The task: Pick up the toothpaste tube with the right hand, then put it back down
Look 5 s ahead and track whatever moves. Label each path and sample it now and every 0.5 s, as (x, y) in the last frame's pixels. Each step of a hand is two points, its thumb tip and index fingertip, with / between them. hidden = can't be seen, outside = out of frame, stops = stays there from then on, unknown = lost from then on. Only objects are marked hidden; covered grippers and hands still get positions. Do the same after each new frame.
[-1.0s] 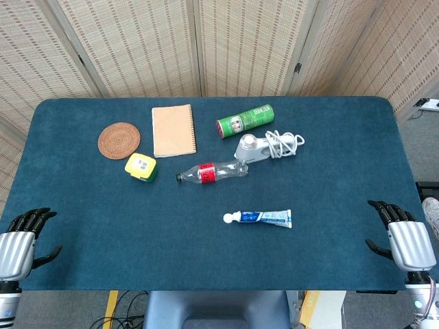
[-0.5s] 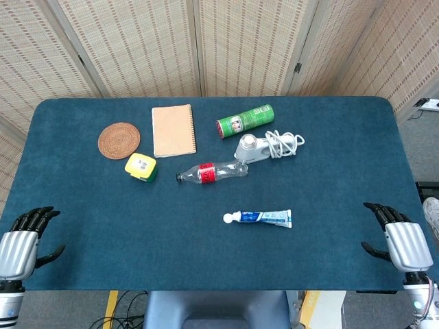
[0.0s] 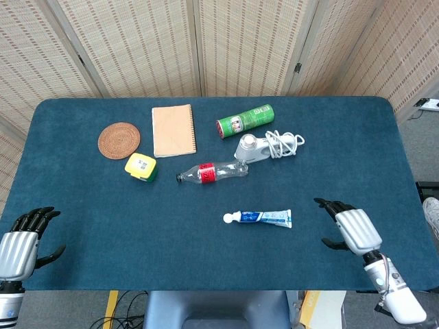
blue and white toothpaste tube: (261, 218) (261, 218) (261, 218) (261, 218) (260, 217) (249, 217) (220, 222) (196, 226) (181, 219) (176, 210) (172, 212)
left hand: (66, 245)/(60, 212) (64, 247)/(59, 214) (61, 248)/(57, 214) (61, 249)/(56, 216) (64, 247)/(59, 214) (83, 232)/(77, 198) (107, 210)/(112, 177) (122, 200)/(142, 170) (129, 203)/(149, 166) (134, 203)/(154, 164) (140, 199)/(157, 165)
right hand: (322, 239)/(313, 199) (285, 230)/(272, 199) (266, 227)/(255, 203) (261, 224)/(252, 206) (259, 222)/(252, 208) (247, 221)/(244, 208) (219, 228)/(216, 215) (196, 232)/(193, 219) (181, 225)/(181, 212) (174, 217)/(175, 203) (169, 218)/(170, 205)

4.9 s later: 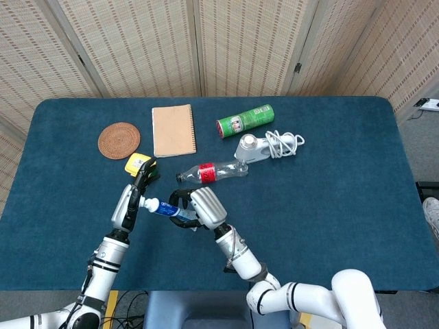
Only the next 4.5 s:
blue and white toothpaste tube: (171, 210) (172, 218) (176, 219) (177, 220) (178, 221) (180, 222) (197, 220) (221, 218) (229, 218) (230, 218)
left hand: (137, 200)/(156, 163) (150, 195)/(160, 171) (165, 209)/(172, 167) (169, 216)/(178, 172) (174, 221)/(183, 176) (172, 219)/(180, 175) (151, 203)/(159, 163) (137, 197)/(144, 160) (131, 195)/(134, 159) (113, 205)/(99, 161)
right hand: (169, 217)/(171, 204) (168, 223)/(169, 210) (171, 223)/(171, 211) (171, 224)/(171, 212) (172, 226)/(172, 212) (175, 227)/(174, 214) (195, 224)/(192, 213) (222, 222)/(216, 212) (237, 215)/(220, 185) (283, 203)/(270, 167)

